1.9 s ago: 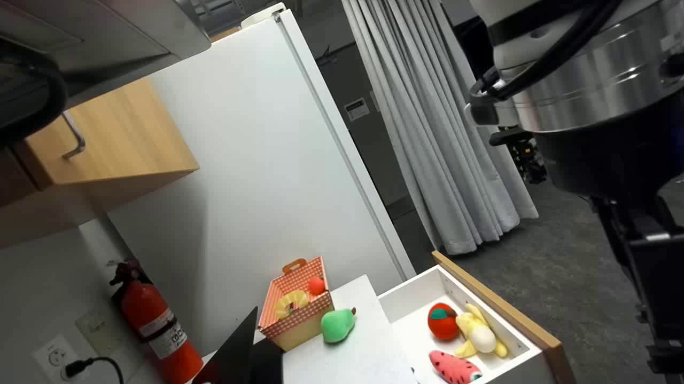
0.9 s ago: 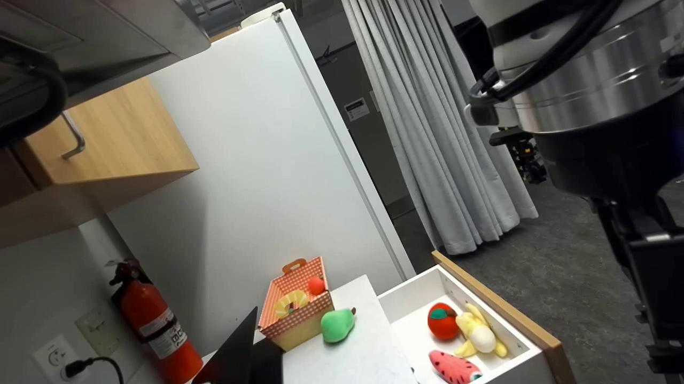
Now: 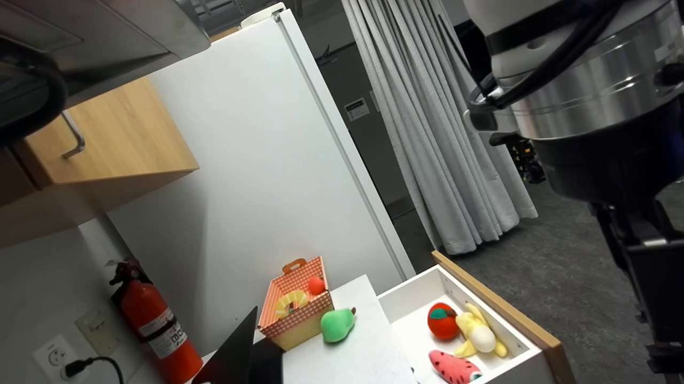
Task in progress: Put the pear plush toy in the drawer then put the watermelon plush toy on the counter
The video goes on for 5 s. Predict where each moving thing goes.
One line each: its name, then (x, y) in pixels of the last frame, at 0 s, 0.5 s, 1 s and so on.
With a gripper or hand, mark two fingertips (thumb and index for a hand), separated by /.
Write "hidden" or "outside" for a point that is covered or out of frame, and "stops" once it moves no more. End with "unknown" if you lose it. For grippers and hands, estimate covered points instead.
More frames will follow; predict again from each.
human hand holding controller: outside outside outside outside outside (662, 9)/(643, 14) (651, 8)/(631, 13) (652, 11)/(633, 14) (651, 16)/(626, 18) (640, 14)/(615, 15) (636, 19)/(611, 19)
gripper: (625, 251)/(669, 332) (594, 257)/(622, 332) (554, 262)/(559, 325) (519, 264)/(510, 316) (485, 275)/(469, 319) (452, 285)/(434, 324) (423, 290)/(405, 324) (397, 295)/(379, 327) (386, 301)/(367, 332) (385, 299)/(367, 328) (353, 295)/(332, 324)

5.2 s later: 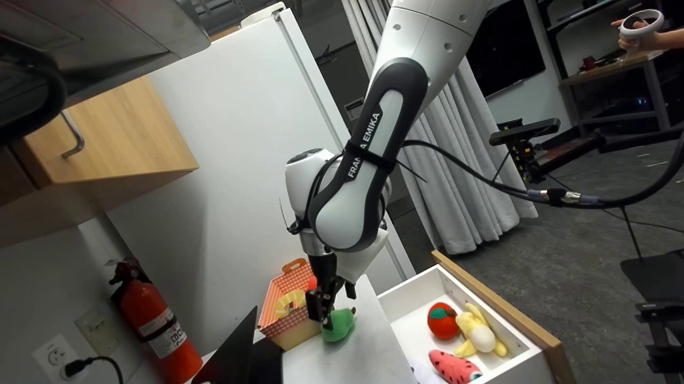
green pear plush toy: (338, 325) (338, 325) (338, 325) (338, 325) (339, 325) (340, 322) (361, 311) (383, 299) (411, 295) (433, 306) (448, 340)
human hand holding controller: (637, 23)/(611, 23) (631, 26)/(606, 24) (630, 29)/(608, 30) (630, 32)/(610, 35) (634, 29)/(616, 33) (658, 12)/(640, 18) outside outside outside outside outside
gripper: (352, 298)/(331, 327) (353, 302)/(333, 332) (348, 302)/(326, 331) (348, 303)/(328, 331) (343, 315)/(334, 328) (340, 318)/(338, 321) (356, 306)/(354, 309) (383, 294)/(381, 298) (412, 287)/(411, 290) (427, 285)/(424, 294) (428, 278)/(417, 305)

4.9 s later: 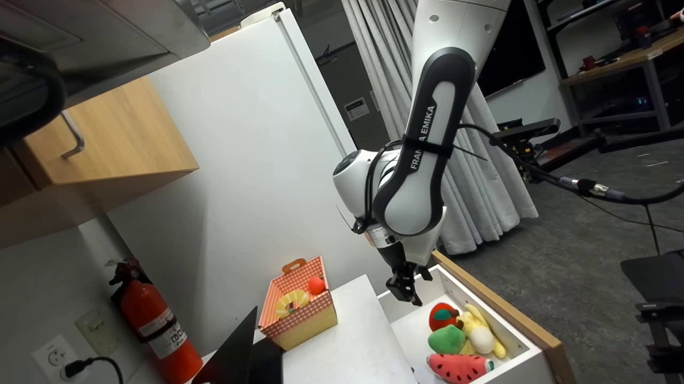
watermelon slice plush toy: (460, 368) (458, 369) (457, 369) (457, 369) (457, 369) (457, 369) (457, 369) (457, 368) (455, 362) (451, 347) (445, 331)
human hand holding controller: outside outside outside outside (677, 61)/(657, 67) (675, 66)/(654, 73) (671, 75)/(650, 82) (673, 69)/(654, 77) (673, 66)/(656, 74) outside outside
gripper: (428, 280)/(419, 302) (430, 276)/(418, 308) (447, 287)/(437, 321) (459, 308)/(452, 347) (468, 317)/(463, 359) (468, 328)/(462, 370) (453, 341)/(447, 381) (452, 354)/(447, 383) (447, 366)/(446, 373) (441, 355)/(441, 359) (440, 329)/(439, 333)

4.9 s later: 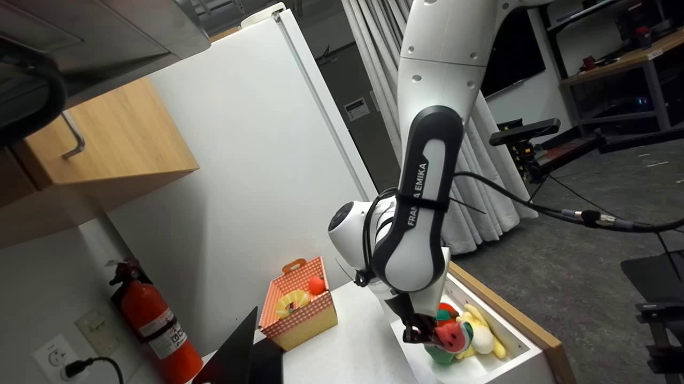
watermelon slice plush toy: (448, 336) (436, 317) (400, 324) (377, 342) (372, 354) (367, 365) stops
human hand holding controller: outside (671, 9)/(656, 21) (637, 19)/(619, 31) (619, 41)/(606, 50) (617, 42)/(599, 47) (617, 42)/(594, 43) (632, 25)/(610, 28) (647, 9)/(625, 12) outside outside outside
gripper: (440, 336)/(439, 340) (428, 316)/(427, 320) (391, 322)/(389, 326) (370, 341)/(368, 345) (364, 359)/(361, 364) (364, 353)/(350, 378) (366, 339)/(342, 379) (360, 326)/(335, 363) (361, 304)/(338, 337) (375, 290)/(353, 319) (384, 273)/(364, 299)

